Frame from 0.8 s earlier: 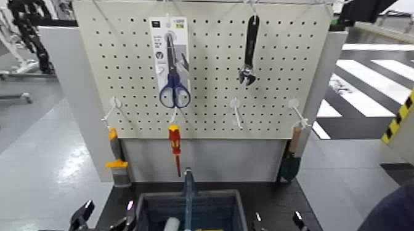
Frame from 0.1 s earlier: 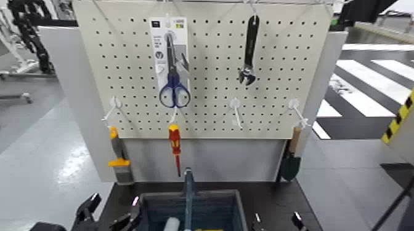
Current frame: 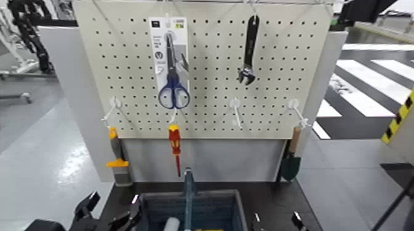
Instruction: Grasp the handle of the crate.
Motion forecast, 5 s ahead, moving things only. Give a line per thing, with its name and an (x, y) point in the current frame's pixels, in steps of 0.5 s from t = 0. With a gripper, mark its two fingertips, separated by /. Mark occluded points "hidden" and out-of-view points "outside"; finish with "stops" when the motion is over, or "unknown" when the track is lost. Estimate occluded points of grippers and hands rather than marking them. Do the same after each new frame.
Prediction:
left gripper: (96, 193)/(137, 196) (110, 188)/(144, 190) (138, 190)/(146, 203) (164, 191)/(150, 214) (175, 189)/(162, 213) (183, 187)/(171, 211) (188, 184)/(176, 209) (194, 184)/(180, 207) (200, 190)/(189, 203) (204, 194)/(196, 201) (209, 194)/(202, 200)

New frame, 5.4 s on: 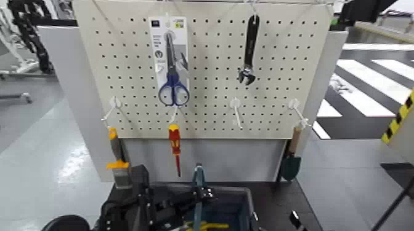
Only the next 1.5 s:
gray crate with blue handle: (199, 210) (208, 213) (216, 216) (215, 215)
left gripper: (214, 193)/(207, 199) (223, 199)/(216, 205) (233, 205)/(225, 211) (234, 205)/(226, 211)

